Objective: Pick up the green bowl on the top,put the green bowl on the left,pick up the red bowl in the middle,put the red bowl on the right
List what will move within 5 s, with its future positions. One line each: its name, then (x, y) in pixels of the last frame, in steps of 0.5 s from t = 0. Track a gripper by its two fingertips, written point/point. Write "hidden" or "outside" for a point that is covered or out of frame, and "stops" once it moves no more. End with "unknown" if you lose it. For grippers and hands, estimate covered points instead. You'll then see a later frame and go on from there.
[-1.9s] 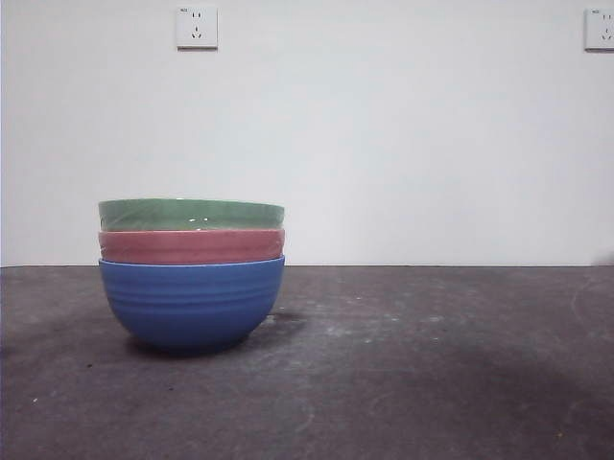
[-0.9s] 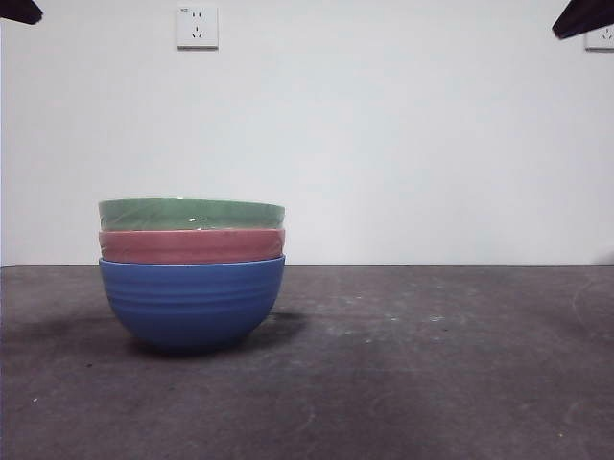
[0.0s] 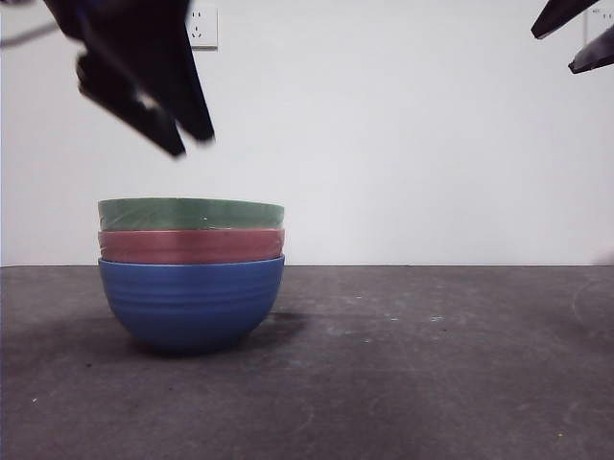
green bowl: (192, 243) (192, 243) (181, 208) (290, 46) (305, 318) (304, 356) (310, 356) stops
left gripper: (180, 153)/(208, 138) (195, 207)/(201, 209) (193, 175)/(200, 178) outside (343, 255)/(352, 261) (347, 317)/(357, 329) (326, 353)/(340, 376) (299, 194)/(337, 191) outside outside outside
right gripper: (535, 35)/(572, 70) (535, 35)/(572, 70) (532, 32)/(569, 67) (531, 29)/(567, 62) (538, 35)/(576, 63) (534, 29)/(572, 56) (534, 29)/(572, 56) (514, 16)/(548, 48) (426, 3)/(458, 20) (289, 23)/(321, 45) (181, 123)/(213, 141)

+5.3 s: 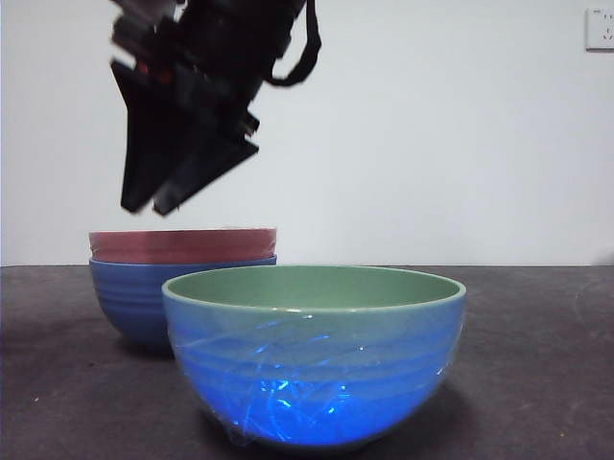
red bowl: (182, 273) (193, 273) (225, 200) (348, 122) (424, 233) (404, 284) (405, 289) stops
right gripper: (129, 209)/(160, 211) (138, 247)/(146, 243) (170, 165)/(178, 162) (292, 83)/(299, 80) (364, 199)/(371, 196) (329, 233)/(365, 230) outside outside outside outside outside

